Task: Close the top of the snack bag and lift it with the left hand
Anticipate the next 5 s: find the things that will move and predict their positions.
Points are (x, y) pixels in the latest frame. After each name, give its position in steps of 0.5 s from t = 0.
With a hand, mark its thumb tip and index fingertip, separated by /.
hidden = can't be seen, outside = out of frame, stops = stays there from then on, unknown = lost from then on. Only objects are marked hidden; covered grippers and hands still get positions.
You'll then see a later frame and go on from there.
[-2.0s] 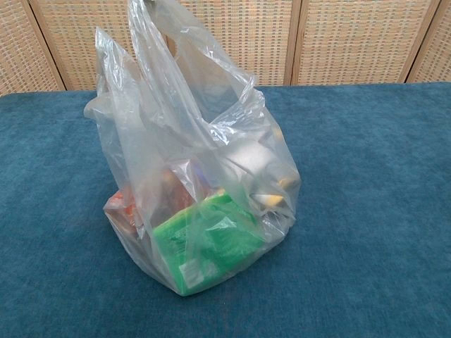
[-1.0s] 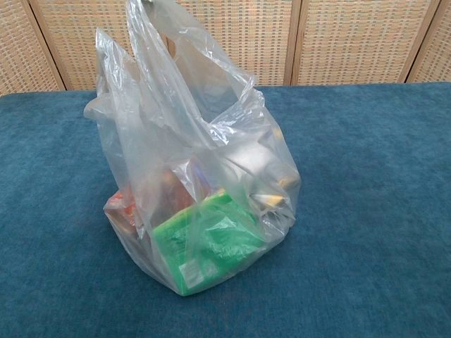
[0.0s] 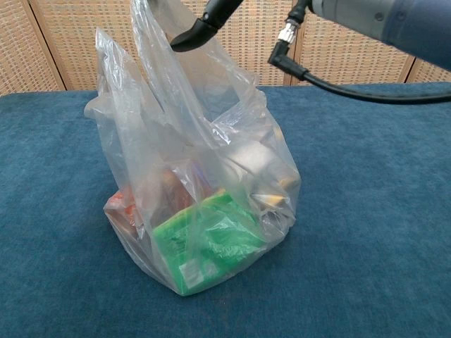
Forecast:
translucent plastic bag of snacks: (198, 165) (197, 156) (195, 153) (194, 149) (195, 147) (196, 147) (201, 146) stops
left robot hand: outside outside outside outside (0, 0)/(8, 32) (0, 0)/(66, 44) (46, 0)/(124, 15) (81, 0)/(145, 24) (109, 0)/(154, 35) (92, 0)/(158, 11) (39, 0)/(148, 27)
right robot hand: (172, 46)/(144, 0) (110, 0)/(95, 0) outside outside outside outside outside outside outside outside outside

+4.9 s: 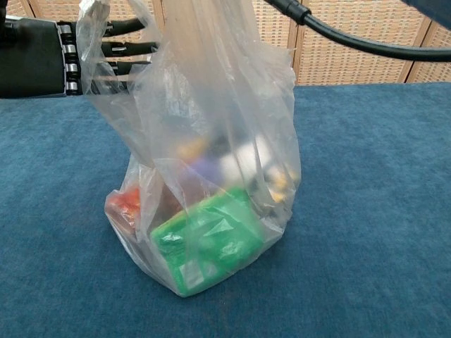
translucent plastic bag of snacks: (202, 145) (202, 146) (202, 145) (198, 143) (197, 143) (198, 142) (198, 142) (198, 142) (200, 140) (203, 138) (204, 136)
left robot hand: (35, 0)/(146, 22) (56, 0)/(159, 48) (57, 0)/(177, 32) (31, 0)/(157, 5) (29, 0)/(155, 0) (60, 0)/(180, 0) (70, 0)/(197, 0) (88, 0)/(221, 0) (140, 0)/(258, 0) (184, 0)/(291, 0) (201, 0)/(295, 0)

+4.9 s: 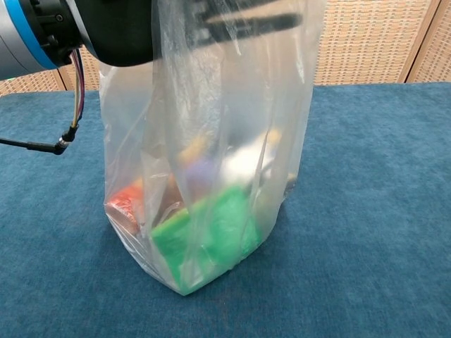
translucent plastic bag of snacks: (204, 136) (204, 135) (204, 135) (204, 134) (202, 132) (200, 129) (200, 127) (203, 128) (206, 130) (206, 129) (197, 124)
left robot hand: (201, 0)/(297, 0) (201, 0)/(285, 0) (229, 0)/(293, 0) (252, 0)/(292, 0) (271, 0)/(280, 0) (284, 0)/(268, 0) (302, 6)/(268, 0) (314, 8)/(276, 0) (316, 3)/(278, 0) (306, 0)/(270, 0) (270, 0)/(235, 0)

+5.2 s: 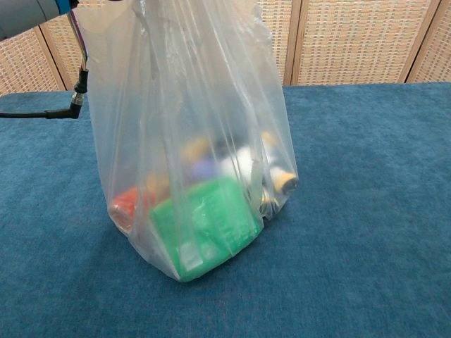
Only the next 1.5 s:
translucent plastic bag of snacks: (191, 123) (160, 115) (124, 111) (102, 102)

